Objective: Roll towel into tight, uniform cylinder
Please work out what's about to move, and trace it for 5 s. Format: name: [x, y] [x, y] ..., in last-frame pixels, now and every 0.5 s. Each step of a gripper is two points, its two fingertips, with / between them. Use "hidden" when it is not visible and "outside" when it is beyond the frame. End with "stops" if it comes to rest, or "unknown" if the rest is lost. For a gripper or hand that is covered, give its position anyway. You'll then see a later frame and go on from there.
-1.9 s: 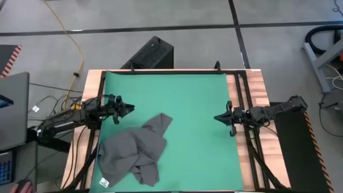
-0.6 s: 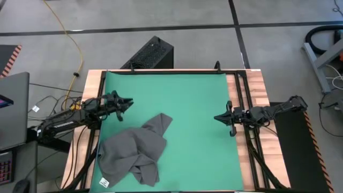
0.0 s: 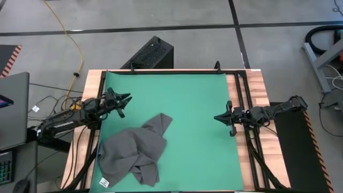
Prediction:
robot's left gripper: [130, 93]/[131, 96] [130, 94]/[130, 94] [130, 94]/[130, 94] [111, 85]/[108, 87] [125, 90]/[123, 92] [121, 115]/[118, 119] [106, 133]/[102, 138] [109, 157]/[105, 163] [106, 164]/[103, 171] [108, 160]/[106, 166] [113, 155]/[111, 161]
robot's right gripper: [213, 118]/[213, 118] [214, 117]/[214, 117] [222, 109]/[222, 108] [231, 98]/[230, 98] [209, 106]/[209, 102] [175, 131]/[176, 124] [154, 161]/[155, 153] [156, 164]/[159, 157] [155, 163]/[159, 157] [154, 171]/[157, 165] [154, 166]/[154, 166]

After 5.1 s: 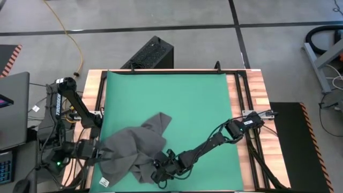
gray towel: [135, 150] [143, 148] [143, 148] [143, 148] stops
robot's left gripper: [114, 154]/[112, 160] [124, 155]/[123, 162] [134, 172]/[132, 179] outside [141, 187]/outside outside [142, 191]/outside [148, 185]/[148, 192] [149, 187]/outside [146, 184]/[146, 187] [145, 183]/[145, 183]
robot's right gripper: [153, 165]/[153, 165] [172, 143]/[172, 143] [172, 136]/[172, 136] [173, 136]/[173, 136] [172, 135]/[172, 135] [170, 133]/[170, 133] [168, 129]/[168, 129] stops

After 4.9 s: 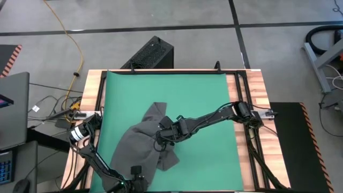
gray towel: [144, 147] [145, 143] [155, 138] [159, 128] [164, 99] [173, 64] [177, 69] [174, 93] [172, 94] [171, 84] [170, 74]
robot's left gripper: [146, 184]/[146, 184] [142, 175]/[142, 175] [143, 142]/[143, 142] [137, 102]/[137, 102] [131, 58]/[131, 58] [127, 13]/[127, 13] [131, 35]/[131, 35] [132, 84]/[132, 84] [134, 33]/[134, 33] outside [124, 30]/[124, 30]
robot's right gripper: [165, 129]/[165, 129] [167, 131]/[167, 131] [181, 119]/[182, 119] [190, 95]/[190, 95] [193, 50]/[194, 50] [219, 9]/[219, 9] [212, 42]/[212, 42] [203, 81]/[203, 81] [204, 28]/[204, 28] outside [213, 31]/[214, 31]

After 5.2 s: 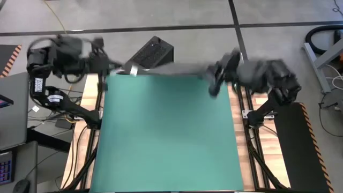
gray towel: [169, 70] [172, 107] [169, 117] [167, 120] [167, 121] [166, 124] [165, 128] [164, 131] [164, 133] stops
robot's left gripper: [123, 66]/[123, 66] [124, 124]/[124, 124] [121, 147]/[121, 147] [117, 152]/[117, 152] [116, 153]/[116, 153] [121, 166]/[121, 166] [121, 179]/[119, 183] [125, 172]/[122, 179] [136, 129]/[136, 135] [139, 123]/[138, 129] [145, 124]/[143, 130]
robot's right gripper: [204, 69]/[204, 69] [189, 142]/[189, 142] [191, 163]/[191, 163] [188, 168]/[188, 168] [187, 167]/[187, 167] [185, 171]/[185, 171] [181, 176]/[184, 172] [181, 183]/[187, 174] [182, 156]/[186, 146] [197, 129]/[201, 120] [196, 139]/[199, 130]

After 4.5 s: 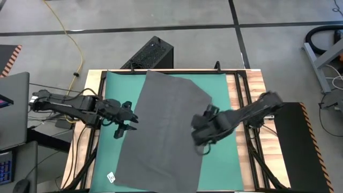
gray towel: [163, 134] [163, 134] [163, 134] [163, 134] [163, 134] [163, 134] [163, 133] [165, 124] [171, 102] [172, 75] [173, 87]
robot's left gripper: [139, 123]/[138, 129] [145, 124]/[143, 130] [146, 124]/[145, 129] [145, 122]/[143, 127] [145, 120]/[143, 125] [145, 121]/[143, 126] [143, 122]/[143, 122] [142, 110]/[142, 110] [146, 75]/[146, 75] [138, 46]/[138, 46] [142, 86]/[142, 86]
robot's right gripper: [197, 129]/[201, 120] [196, 139]/[199, 130] [194, 140]/[194, 131] [195, 140]/[195, 131] [195, 140]/[195, 132] [195, 140]/[196, 132] [196, 136]/[196, 135] [195, 122]/[195, 122] [199, 78]/[199, 78] [208, 50]/[208, 50] [200, 90]/[200, 90]

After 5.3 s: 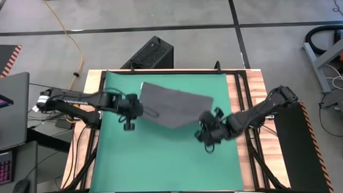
gray towel: [174, 106] [172, 118] [170, 123] stops
robot's left gripper: [141, 115]/[141, 115] [139, 134]/[139, 134] [137, 140]/[136, 145] [142, 113]/[143, 118] [145, 131]/[145, 135] [159, 144]/[158, 148] [164, 148]/[163, 150] stops
robot's right gripper: [198, 121]/[198, 121] [195, 146]/[195, 146] [191, 158]/[193, 154] [178, 148]/[181, 142] [184, 156]/[185, 149] [188, 161]/[190, 155] [189, 164]/[192, 158] [192, 161]/[195, 155] [193, 160]/[195, 154] [193, 159]/[194, 153] [196, 158]/[198, 154]

